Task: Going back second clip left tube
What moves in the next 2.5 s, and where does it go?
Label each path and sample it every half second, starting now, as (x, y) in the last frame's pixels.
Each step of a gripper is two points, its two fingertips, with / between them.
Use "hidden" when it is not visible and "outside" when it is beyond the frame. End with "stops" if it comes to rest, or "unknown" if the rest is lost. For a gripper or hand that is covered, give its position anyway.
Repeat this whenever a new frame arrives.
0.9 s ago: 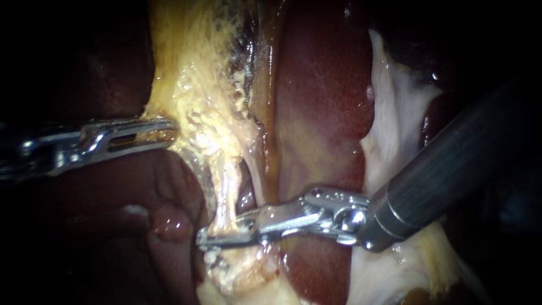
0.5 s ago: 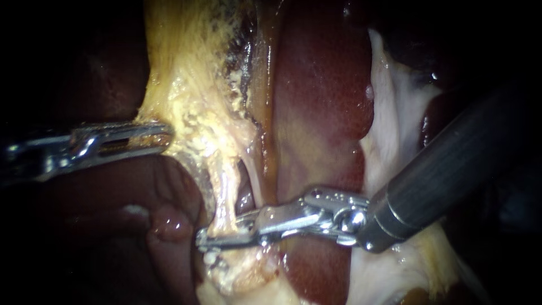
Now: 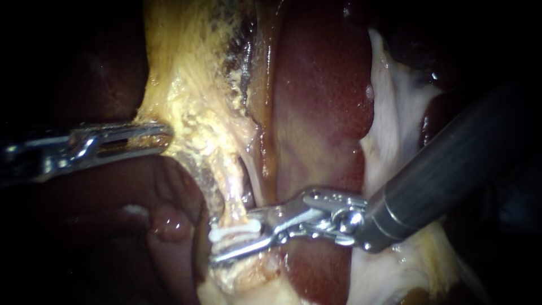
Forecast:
white surgical clip: (235, 229) (235, 226) (234, 225) (235, 224) (242, 224) (246, 224)
yellow gallbladder tissue: (204, 93) (202, 94) (203, 94) (207, 94) (225, 93) (232, 92)
left gripper: (171, 130)/(169, 146) (169, 133)/(167, 150) (171, 133)/(168, 150) (180, 133)/(177, 149) (214, 133)/(213, 147) (229, 132)/(228, 147)
right gripper: (211, 223)/(212, 262) (227, 209)/(235, 256) (268, 176)/(275, 229) (300, 150)/(306, 208) (300, 149)/(307, 207) (305, 147)/(312, 207)

